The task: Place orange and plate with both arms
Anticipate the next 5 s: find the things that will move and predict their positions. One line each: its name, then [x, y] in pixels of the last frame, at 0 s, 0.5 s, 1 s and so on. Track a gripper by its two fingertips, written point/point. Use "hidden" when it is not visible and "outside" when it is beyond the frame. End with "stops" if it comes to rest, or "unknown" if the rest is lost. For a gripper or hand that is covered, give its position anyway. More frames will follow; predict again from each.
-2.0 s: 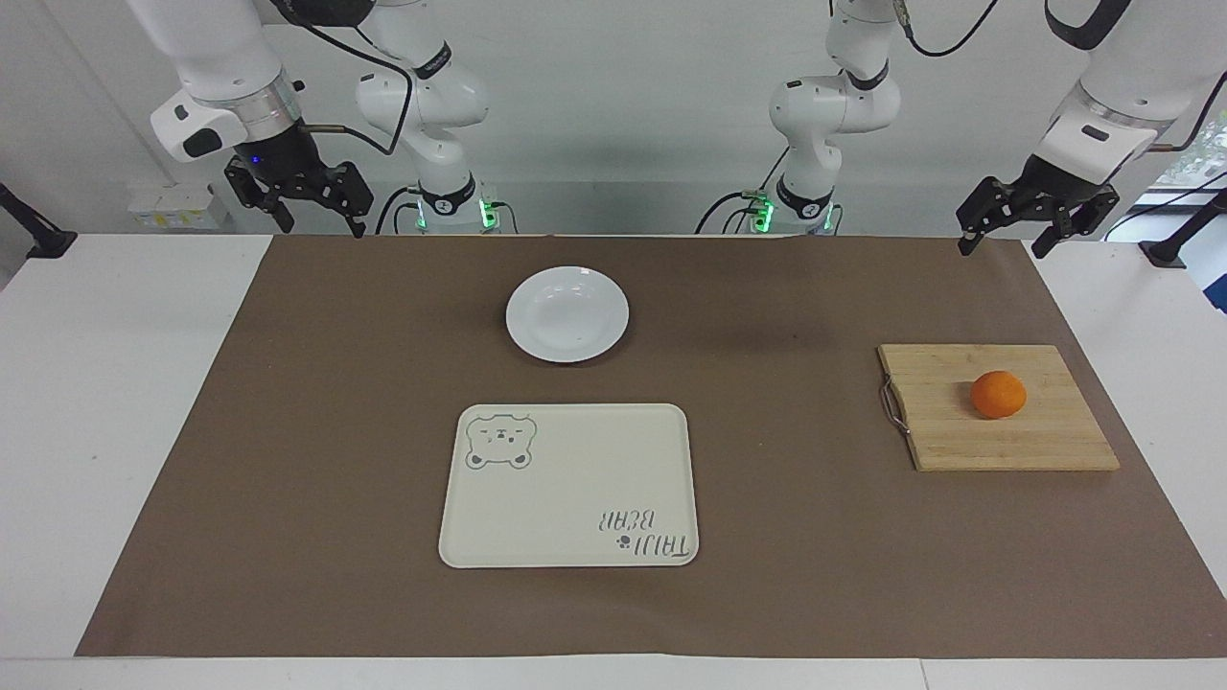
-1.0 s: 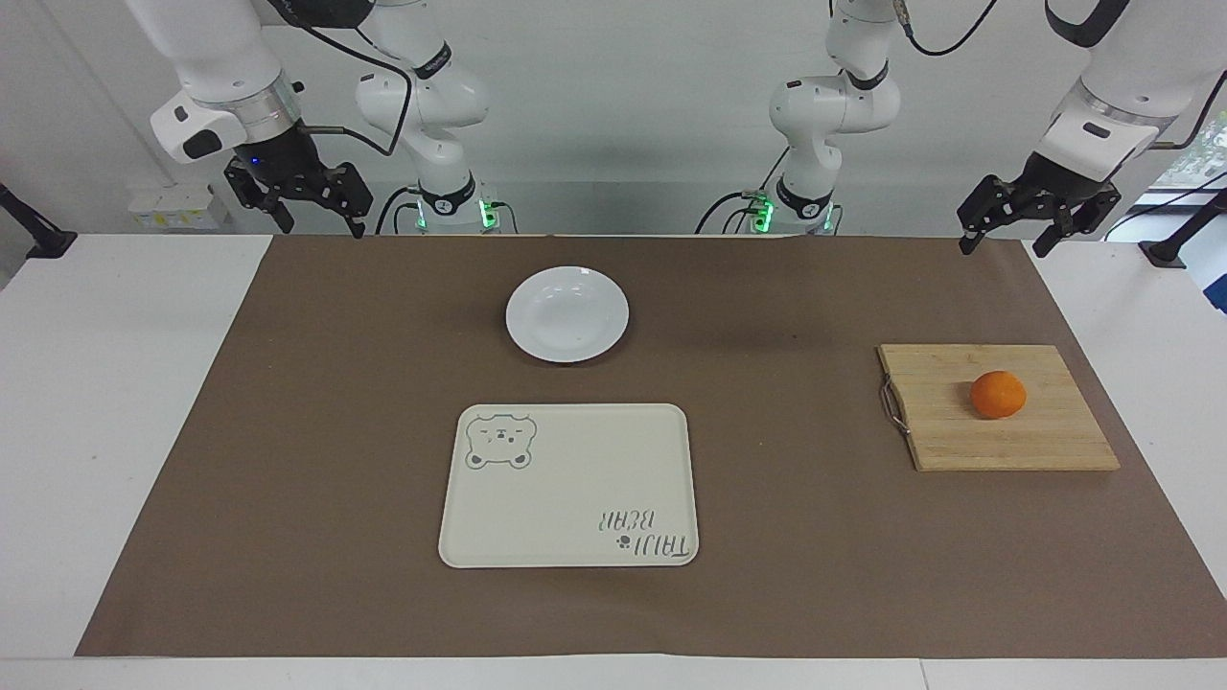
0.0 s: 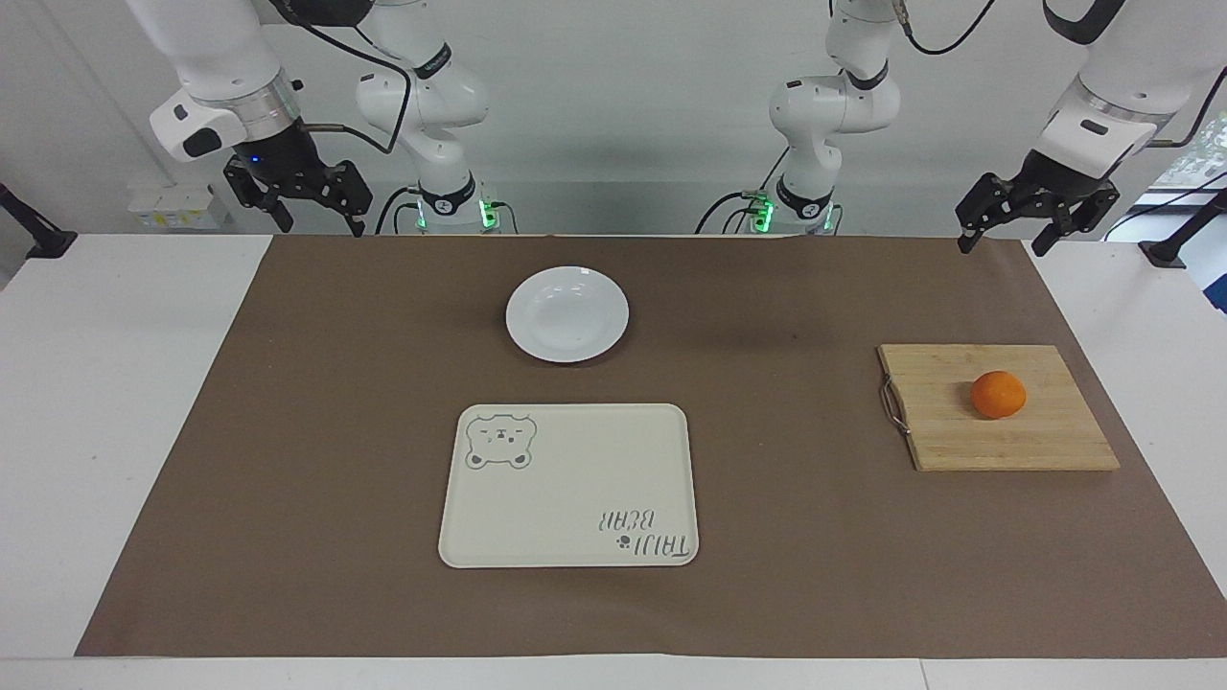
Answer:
orange: [997, 395] [997, 395] [997, 395] [997, 395] [997, 395] [997, 395] [997, 395] [997, 395] [999, 395] [999, 397] [895, 386]
robot's left gripper: [968, 248]/[1037, 250] [973, 249]/[1043, 251] [979, 252]/[1049, 253] [996, 264]/[1064, 265] [1030, 297]/[1097, 297] [1044, 338]/[1106, 338] [1003, 391]/[1058, 390] [991, 402]/[1045, 401] [984, 403]/[1033, 403] [987, 405]/[1028, 405] [880, 387]/[925, 396]

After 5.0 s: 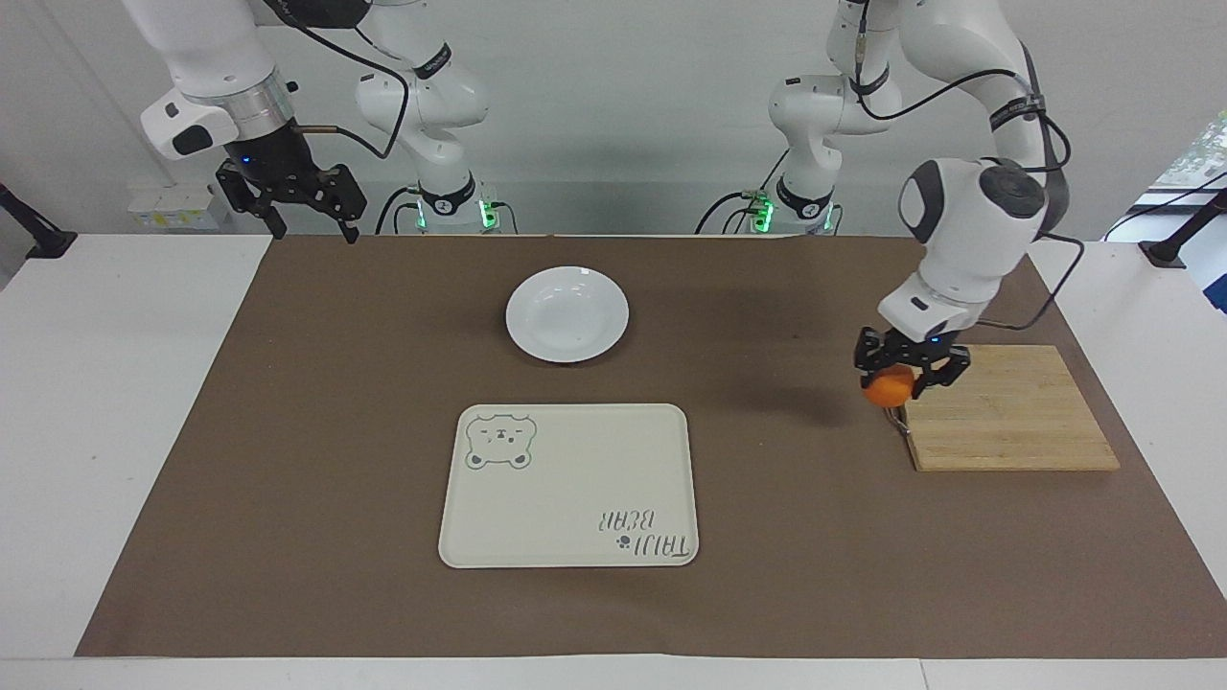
orange: [890, 385] [738, 356] [634, 317] [589, 310] stops
robot's left gripper: [871, 387]/[916, 396] [721, 358]/[762, 368] [598, 303]/[634, 318] [559, 304]/[595, 319] [588, 316]/[637, 332] [733, 340]/[790, 353] [871, 277]/[939, 286] [936, 254]/[1007, 263] stops
robot's right gripper: [284, 233]/[351, 238] [284, 233]/[351, 238] [289, 234]/[356, 238] [320, 272]/[384, 264] [366, 300]/[420, 283] [398, 313]/[445, 294] [428, 314]/[468, 292] [460, 315]/[493, 294] [490, 312]/[519, 295] [508, 311]/[537, 296] [517, 309]/[534, 300]

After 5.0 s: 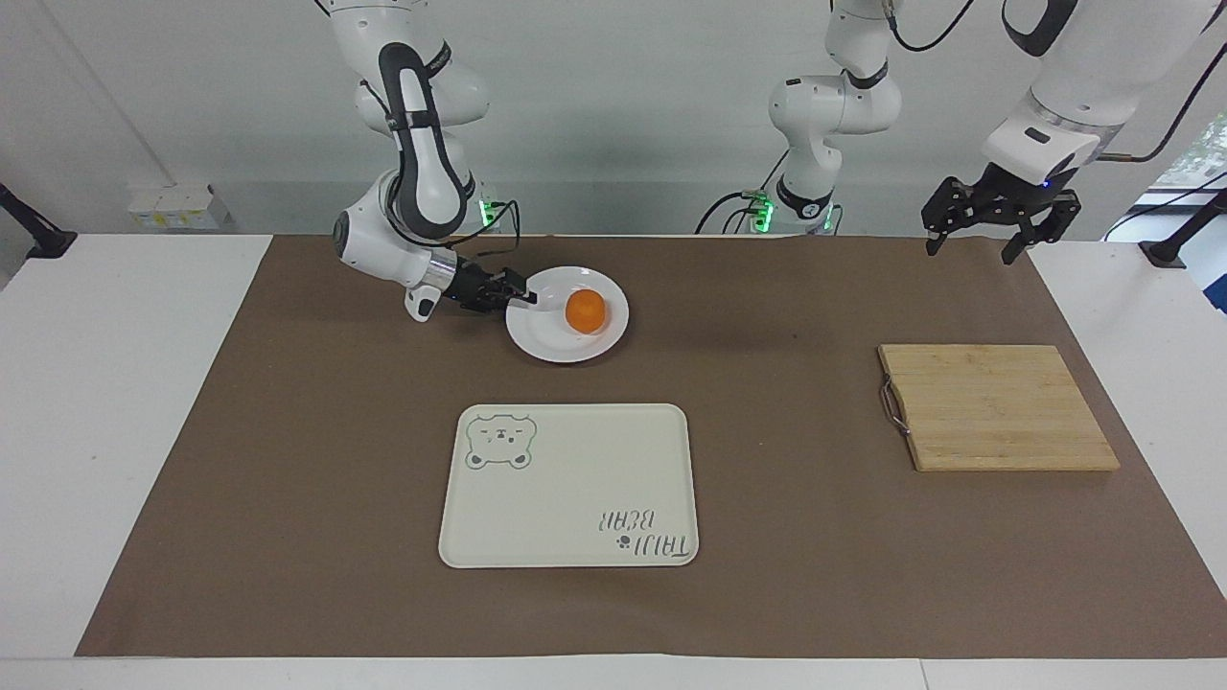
orange: [587, 310] [592, 312] [605, 318] [605, 325] [597, 353] [598, 418] [609, 470] [613, 479] [610, 469] [599, 460] [600, 460]
white plate: [567, 314] [571, 314] [577, 320] [574, 325] [568, 352] [569, 410] [578, 464] [584, 471] [581, 467] [569, 462] [569, 462]
robot's right gripper: [515, 310]/[535, 299] [526, 306]/[529, 305] [528, 315]/[529, 314] [528, 317]/[529, 316] [510, 345]/[511, 344] [509, 396]/[511, 395] [522, 447]/[523, 447] [529, 455]/[530, 455] [529, 455]/[531, 455] [483, 454]/[505, 448] [381, 431]/[437, 426]

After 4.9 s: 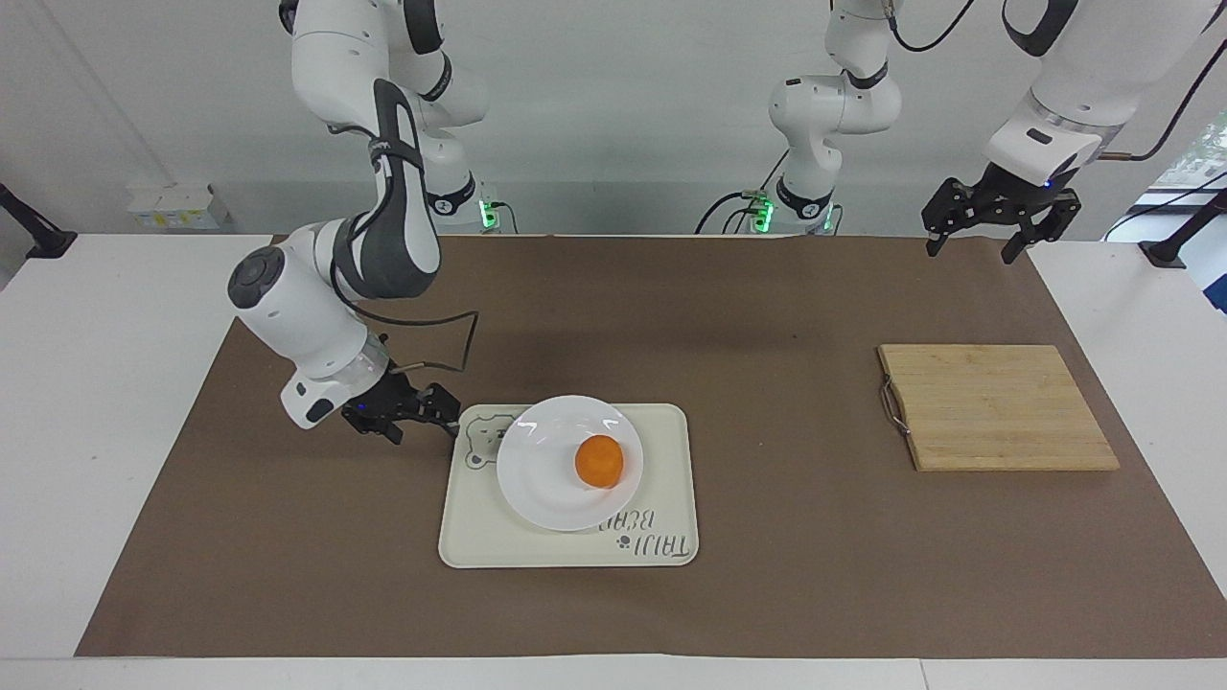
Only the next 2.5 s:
robot's right gripper: [402, 439]/[454, 432] [338, 389]/[399, 389] [279, 330]/[339, 338] [264, 244]/[328, 251] [272, 207]/[338, 212] [268, 222]/[334, 227]

